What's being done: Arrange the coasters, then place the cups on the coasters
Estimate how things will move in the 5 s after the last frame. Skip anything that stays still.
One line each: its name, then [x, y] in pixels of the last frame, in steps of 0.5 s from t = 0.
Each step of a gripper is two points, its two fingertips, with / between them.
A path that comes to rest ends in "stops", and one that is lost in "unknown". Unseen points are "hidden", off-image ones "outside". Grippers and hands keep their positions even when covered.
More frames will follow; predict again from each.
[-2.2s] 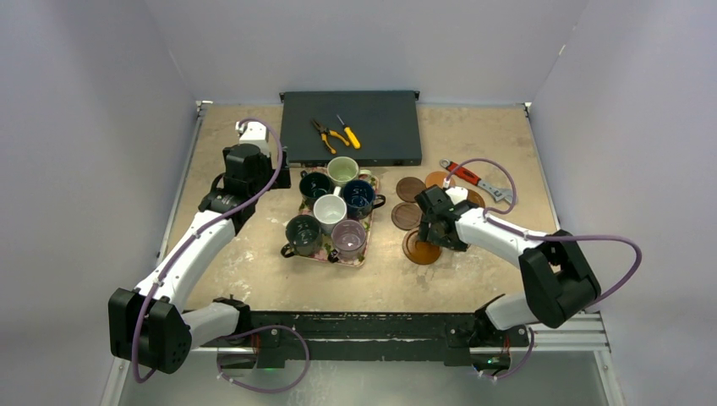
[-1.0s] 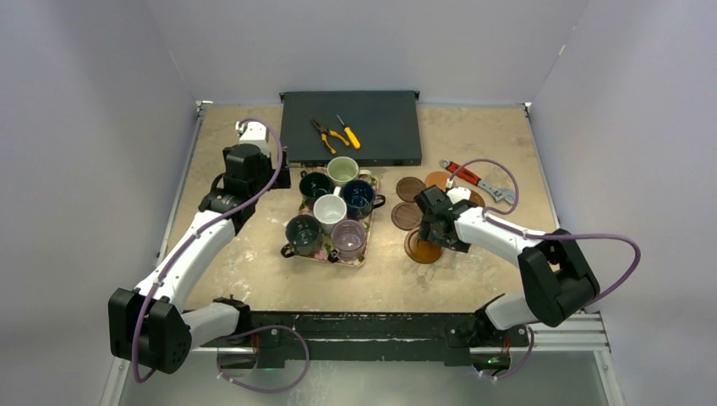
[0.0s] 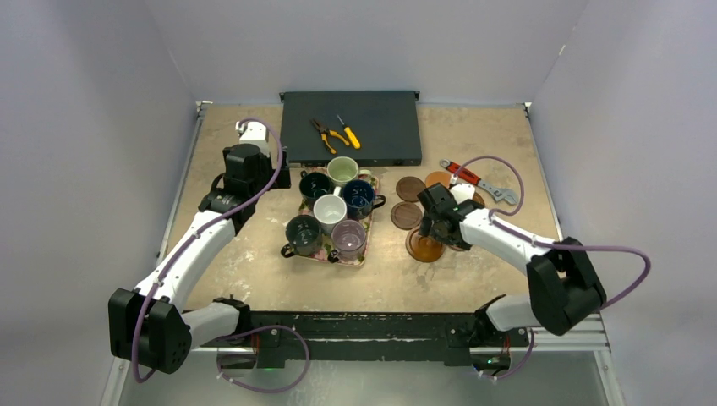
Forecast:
navy blue mug: [360, 199] [360, 199] [360, 199] [360, 199] [360, 199] [360, 199] [361, 199] [363, 202] [380, 193] [407, 174] [434, 173]
robot's left gripper: [250, 171]/[284, 170] [252, 170]/[286, 170] [267, 168]/[299, 171] stops
robot's right gripper: [430, 230]/[458, 240] [422, 204]/[452, 213] [380, 177]/[404, 174] [363, 194]/[383, 195] [358, 196]/[374, 202] [361, 201]/[369, 205] [369, 201]/[374, 204] [369, 205]/[374, 208] [381, 203]/[381, 203] [422, 171]/[422, 171] [453, 168]/[453, 168]

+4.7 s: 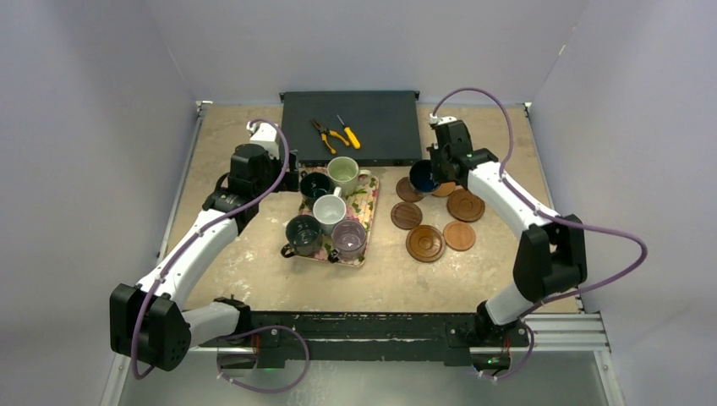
navy blue mug: [425, 176] [442, 169] stops
robot's right gripper: [440, 172]/[440, 172] [458, 163]/[458, 163] [459, 166]/[459, 166] [457, 166]/[457, 166] [456, 166]/[457, 166] [454, 164]/[461, 162] [458, 151]/[466, 149] [415, 147]/[424, 145] [362, 187]/[371, 186] [347, 177]/[356, 179] [343, 167]/[351, 170]

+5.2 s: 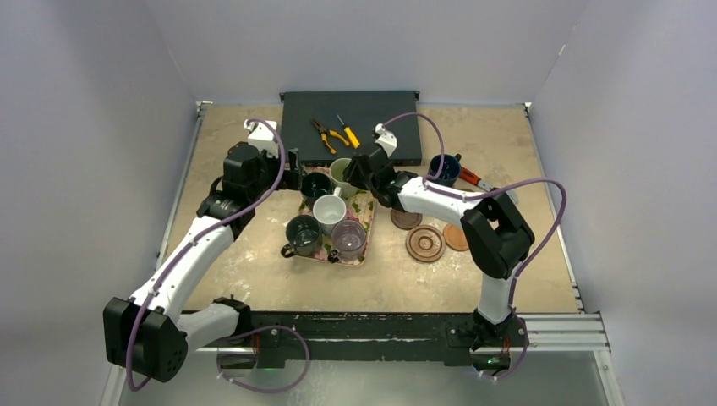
light green mug: [346, 176] [350, 177] [350, 177] [351, 177] [351, 177] [356, 168] [354, 180] [358, 184] [390, 182] [436, 182] [462, 188]
robot's left gripper: [269, 164]/[300, 168] [273, 163]/[304, 167] [312, 152]/[337, 159] [330, 164]/[344, 169] [341, 169]/[342, 170] [342, 159]/[343, 159] [340, 177]/[341, 177] [342, 179]/[343, 179] [332, 159]/[360, 161] [295, 145]/[327, 143] [285, 144]/[317, 141]
robot's right gripper: [344, 168]/[353, 171] [353, 167]/[363, 170] [392, 151]/[413, 151] [421, 158]/[442, 157] [411, 163]/[438, 163] [386, 157]/[410, 159] [359, 186]/[380, 188] [371, 183]/[371, 183] [407, 179]/[407, 179] [457, 176]/[458, 176] [484, 191]/[484, 191]

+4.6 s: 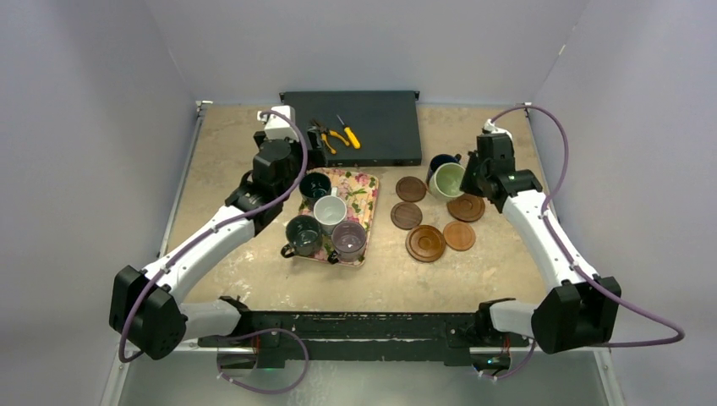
light green mug: [448, 182] [467, 191] [469, 193] stops
robot's left gripper: [289, 144]/[320, 141] [283, 144]/[315, 141] [285, 146]/[316, 143] [286, 147]/[317, 143] [287, 147]/[318, 144] [288, 147]/[318, 144] [288, 147]/[318, 144] [288, 148]/[319, 145] [288, 148]/[319, 145] [288, 148]/[319, 145] [302, 157]/[330, 157]
robot's right gripper: [466, 182]/[466, 182] [485, 190]/[485, 191] [488, 195]/[488, 195] [489, 193]/[489, 193] [489, 191]/[489, 191] [488, 193]/[488, 193] [487, 192]/[487, 192] [488, 192]/[491, 192] [487, 192]/[491, 193] [488, 185]/[497, 187] [486, 155]/[497, 159]

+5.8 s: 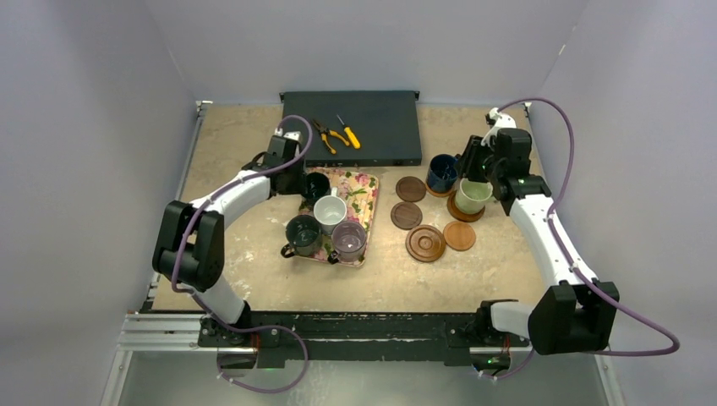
dark green mug: [316, 187] [297, 177] [309, 164] [351, 171] [393, 177] [410, 182] stops
robot's left gripper: [297, 190]/[303, 189] [281, 175]/[281, 175] [296, 158]/[296, 158] [350, 150]/[351, 150] [378, 176]/[378, 176] [398, 185]/[398, 185] [401, 177]/[402, 177] [399, 176]/[399, 176] [399, 176]/[400, 176] [397, 173]/[402, 173] [398, 171]/[405, 171]
robot's right gripper: [457, 162]/[467, 163] [454, 162]/[463, 163] [437, 161]/[446, 161] [404, 158]/[421, 158] [459, 144]/[489, 156] [481, 154]/[514, 169] stops

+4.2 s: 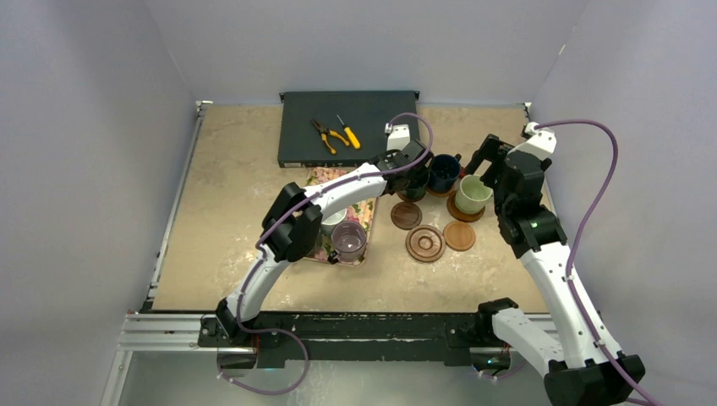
white mug: [329, 212] [329, 212] [329, 212] [329, 212] [329, 212] [329, 212] [331, 210] [335, 200] [331, 186] stops
robot's left gripper: [399, 175]/[399, 175] [396, 173]/[402, 172] [398, 170]/[408, 169] [349, 138]/[375, 135] [296, 179]/[322, 180] [307, 194]/[325, 199] [321, 196]/[328, 199] [322, 197]/[322, 197] [318, 177]/[318, 177] [314, 183]/[314, 183] [314, 185]/[314, 185]
robot's right gripper: [480, 151]/[514, 166] [480, 151]/[514, 166] [480, 151]/[514, 165] [476, 147]/[511, 158] [424, 158]/[453, 157] [401, 164]/[428, 162] [406, 160]/[433, 158] [406, 162]/[433, 160] [367, 176]/[391, 174] [333, 176]/[353, 173] [337, 181]/[345, 180]

